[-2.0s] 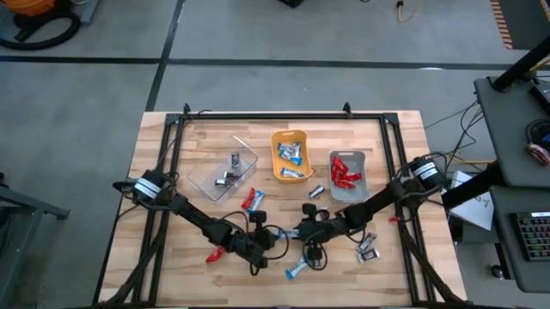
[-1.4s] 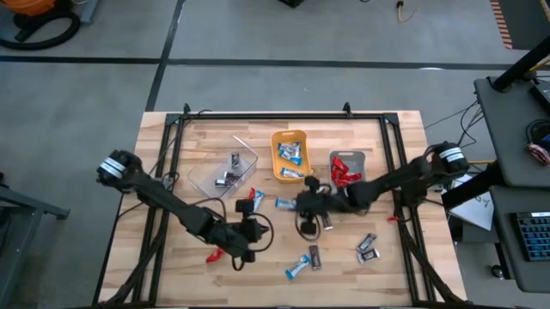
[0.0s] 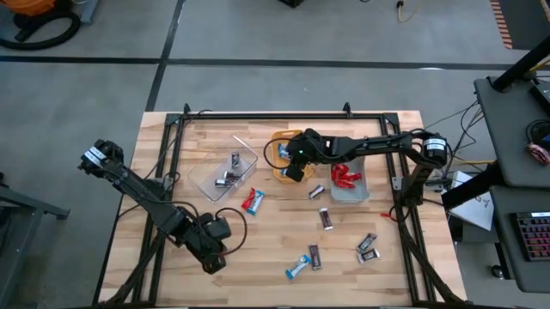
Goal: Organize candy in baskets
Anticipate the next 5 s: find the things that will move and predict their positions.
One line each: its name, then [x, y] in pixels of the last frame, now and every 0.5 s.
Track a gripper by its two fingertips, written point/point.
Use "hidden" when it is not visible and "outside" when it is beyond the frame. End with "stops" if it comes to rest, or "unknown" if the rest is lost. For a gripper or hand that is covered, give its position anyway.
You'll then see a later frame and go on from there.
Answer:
red candy bar: hidden hidden [218, 252] [219, 254] hidden hidden [254, 251] [260, 238] [264, 228] [265, 227] [268, 226]
robot's left gripper: [224, 248]/[224, 249] [223, 245]/[225, 253] [223, 243]/[226, 254] [219, 249]/[223, 260] [221, 250]/[225, 259] [225, 254]/[225, 255] [255, 248]/[255, 248] [268, 240]/[268, 241] [268, 226]/[268, 227] stops
robot's right gripper: [289, 156]/[291, 151] [289, 156]/[291, 152] [287, 159]/[292, 149] [286, 160]/[292, 148] [285, 165]/[290, 153] [283, 170]/[288, 158] [280, 206]/[281, 192] [278, 237]/[276, 221] [269, 238]/[268, 223] [262, 236]/[262, 224] [262, 231]/[262, 230]

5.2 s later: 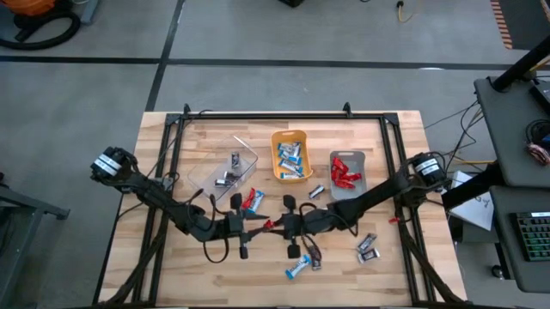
red candy bar: [269, 225] [296, 200] [323, 176] [340, 162] stops
robot's right gripper: [266, 230]/[266, 228] [311, 185]/[311, 184] [351, 159]/[352, 158] [350, 162]/[351, 161] [347, 166]/[353, 161] [338, 195]/[343, 189] [354, 237]/[354, 230] [371, 253]/[368, 242] [371, 248]/[368, 239] [364, 245]/[363, 244] [360, 240]/[360, 240]

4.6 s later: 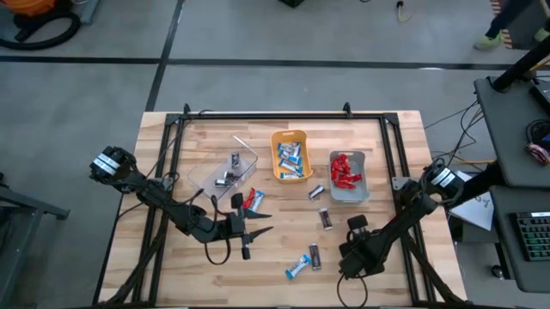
brown and silver candy bar: hidden hidden [303, 239] [287, 238] [284, 238] [284, 238] [283, 237] [265, 214] [235, 179] stops
robot's left gripper: [271, 217]/[273, 226] [273, 223]/[273, 232] [273, 226]/[273, 235] [274, 232]/[273, 245] [279, 232]/[276, 247] [288, 236]/[287, 246] [288, 239]/[287, 240] [282, 228]/[282, 228] [243, 178]/[243, 178] [229, 168]/[229, 168] [229, 168]/[231, 171]
robot's right gripper: [363, 244]/[363, 244] [356, 238]/[356, 238] [303, 239]/[303, 238] [282, 241]/[282, 240] [281, 238]/[281, 238] [281, 238]/[281, 238] [281, 237]/[281, 236] [282, 236]/[279, 224] [284, 223]/[284, 209] stops

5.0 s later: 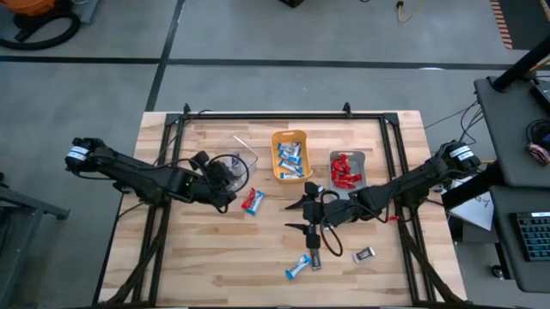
robot's left gripper: [229, 168]/[231, 171] [233, 169]/[237, 174] [242, 184]/[245, 189] [249, 193]/[251, 199] [252, 201]/[253, 207] [263, 209]/[264, 215] stops
robot's right gripper: [285, 223]/[285, 209] [286, 223]/[287, 210] [288, 223]/[289, 210] [292, 228]/[293, 217] [308, 233]/[312, 224] [330, 236]/[338, 229] [345, 250]/[353, 242] [366, 266]/[362, 253] [362, 255]/[360, 242] [357, 253]/[356, 248] [349, 246]/[349, 246]

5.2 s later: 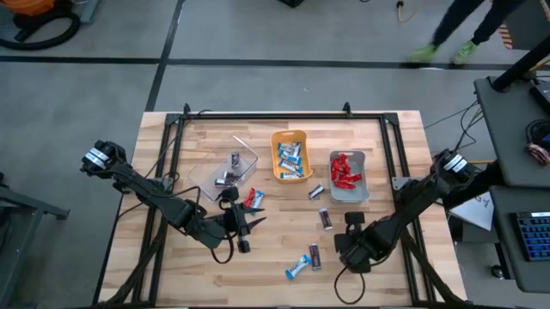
robot's left gripper: [264, 210]/[266, 216] [264, 210]/[266, 216] [266, 211]/[268, 217] [267, 211]/[269, 217] [268, 211]/[270, 217] [271, 227]/[271, 233] [271, 223]/[271, 230] [269, 217]/[270, 229] [276, 227]/[276, 239] [287, 229]/[286, 240] [284, 230]/[281, 240]
robot's right gripper: [348, 244]/[348, 244] [351, 248]/[351, 246] [353, 255]/[352, 242] [352, 252]/[351, 243] [347, 242]/[347, 242] [319, 235]/[319, 235] [300, 225]/[300, 224] stops

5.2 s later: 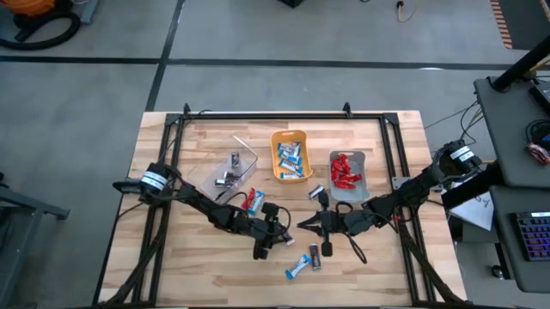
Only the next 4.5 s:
brown and silver candy bar: [286, 235] [290, 238] [284, 231] [245, 189] [222, 174] [219, 175] stops
robot's left gripper: [285, 229]/[283, 239] [285, 233]/[285, 236] [282, 228]/[282, 229] [244, 178]/[244, 179] [218, 170]/[219, 171] [217, 170]/[219, 172] [221, 171]/[224, 175] [242, 200]/[243, 205] [248, 211]/[250, 217] [245, 206]/[247, 214]

